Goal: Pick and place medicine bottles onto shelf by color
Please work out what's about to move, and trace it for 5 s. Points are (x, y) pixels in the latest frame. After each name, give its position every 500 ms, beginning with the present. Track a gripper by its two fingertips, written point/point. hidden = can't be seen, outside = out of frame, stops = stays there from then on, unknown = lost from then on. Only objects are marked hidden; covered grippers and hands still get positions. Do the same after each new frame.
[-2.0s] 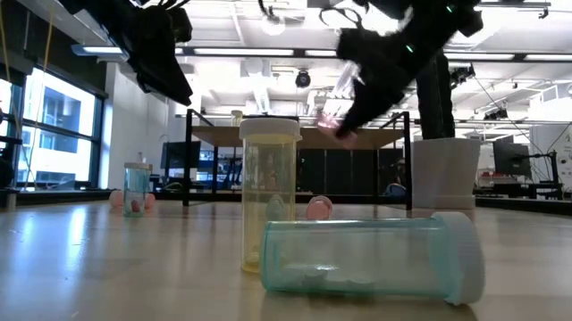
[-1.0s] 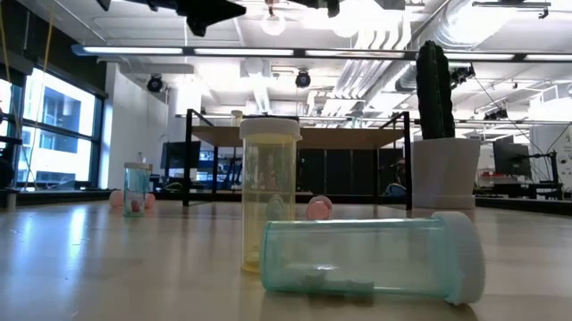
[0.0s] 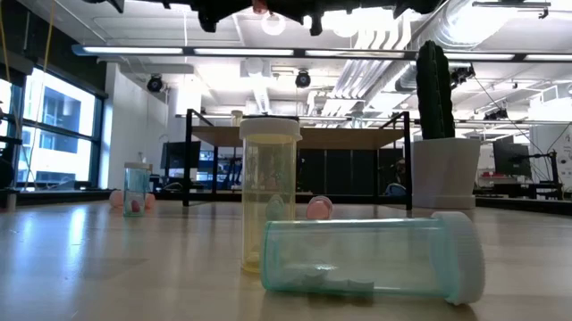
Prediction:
pink medicine bottle: (260, 0) (259, 0) (260, 0) (256, 14) (252, 28) (244, 57) (240, 70) (241, 67) stops
robot's left gripper: outside outside outside outside (252, 29)/(254, 25) (244, 56)/(246, 53) (239, 66)/(242, 64) (241, 62)/(243, 60) (243, 59)/(245, 56) stops
robot's right gripper: outside outside outside outside/(257, 7) (274, 3)/(282, 17) outside/(283, 11) (248, 38)/(253, 48) (239, 46)/(245, 56) stops

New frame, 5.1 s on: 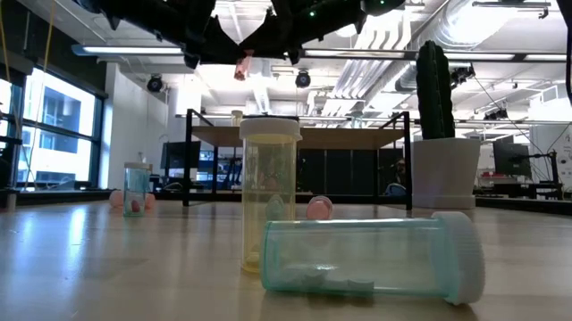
pink medicine bottle: (244, 64) (259, 48) (274, 67) (274, 87) (274, 107) (274, 118) stops
robot's left gripper: (242, 60)/(246, 55) (240, 51)/(244, 45) (234, 41)/(238, 34) (234, 41)/(238, 34) (234, 40)/(239, 33) (234, 41)/(238, 34) (234, 41)/(238, 34) (234, 42)/(238, 35) (233, 44)/(237, 38) (219, 70)/(222, 64) (166, 118)/(171, 116)
robot's right gripper: (242, 48)/(245, 52) (257, 34)/(260, 38) (269, 54)/(272, 58) (269, 81)/(273, 83) (270, 94)/(274, 96) (269, 105)/(273, 107) (268, 113)/(272, 115) (267, 113)/(272, 115) (268, 103)/(275, 106) (279, 63)/(285, 69) (285, 48)/(291, 54)

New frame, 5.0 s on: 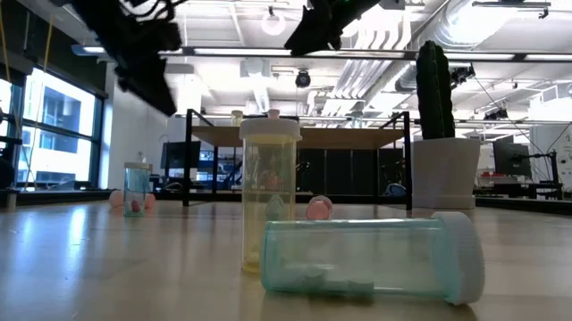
blue medicine bottle: (143, 185) (143, 185) (143, 185) (143, 185) (143, 185) (143, 185) (143, 185) (143, 185) (142, 185) (141, 177) (149, 142)
robot's left gripper: (169, 116)/(173, 113) (135, 136)/(143, 135) (118, 165)/(127, 166) (121, 170)/(133, 170) (127, 173)/(138, 174) (131, 181)/(142, 181) (136, 190)/(147, 191) (134, 195)/(144, 196) (136, 199)/(141, 200) (138, 192)/(143, 192) (146, 150)/(149, 149)

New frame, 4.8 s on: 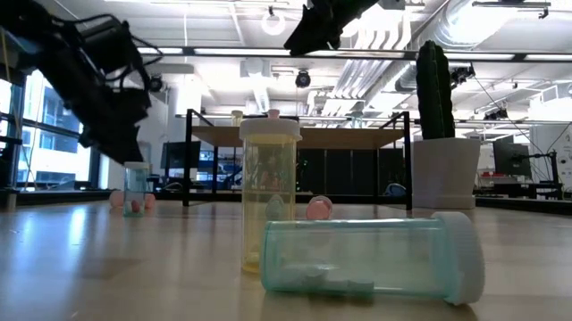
blue medicine bottle: (141, 162) (164, 101) (177, 98) (190, 96) (203, 94) (218, 73) (231, 64) (242, 70) (247, 63) stops
robot's left gripper: (141, 169)/(144, 169) (164, 113)/(166, 110) (178, 83)/(178, 78) (196, 97)/(196, 93) (205, 110)/(205, 106) (226, 85)/(226, 82) (231, 85)/(231, 83) (242, 86)/(242, 85) (247, 78)/(247, 75) stops
robot's right gripper: (285, 48)/(290, 54) (283, 46)/(288, 52) (277, 33)/(281, 42) (258, 27)/(259, 36) (223, 41)/(226, 49) (217, 37)/(221, 48) (224, 20)/(228, 32) (233, 36)/(236, 47) (237, 43)/(240, 53) stops

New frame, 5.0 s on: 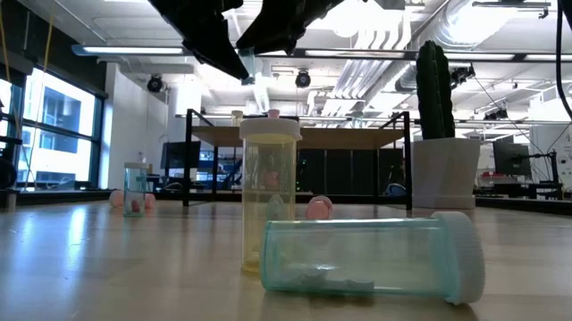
blue medicine bottle: (247, 64) (267, 47) (279, 37) hidden (324, 58) (317, 94) (314, 117) (316, 121) stops
robot's left gripper: (246, 79)/(247, 78) (242, 74)/(244, 72) (232, 44)/(234, 39) (217, 20)/(219, 13) (210, 48)/(212, 41) (212, 67)/(214, 61) stops
robot's right gripper: (239, 47)/(240, 52) (254, 42)/(256, 47) outside/(293, 3) outside (322, 48)/(326, 53) (307, 83)/(312, 86) (304, 109)/(309, 111) (308, 112)/(313, 114) (307, 112)/(312, 114) (309, 115)/(314, 117) (310, 115)/(315, 118)

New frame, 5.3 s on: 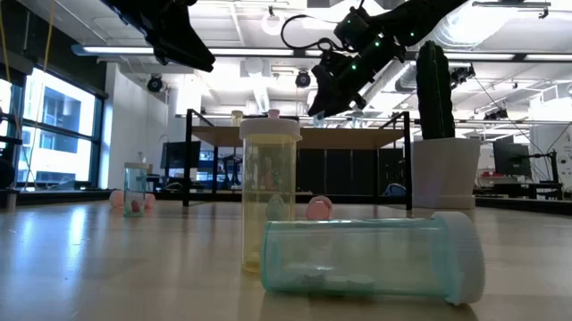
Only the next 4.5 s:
robot's left gripper: (212, 69)/(214, 63) (211, 70)/(213, 64) (200, 82)/(202, 75) (172, 92)/(170, 84) (131, 118)/(125, 112) (113, 147)/(108, 141) (111, 180)/(107, 175) (121, 193)/(118, 192) (133, 207)/(132, 208) (144, 211)/(144, 213)
robot's right gripper: (309, 115)/(317, 119) (314, 95)/(322, 100) (315, 77)/(321, 84) (308, 65)/(314, 73) (308, 72)/(313, 80) (303, 66)/(308, 75) (303, 66)/(308, 75) (302, 65)/(307, 74) (297, 59)/(303, 68) (297, 59)/(303, 68)

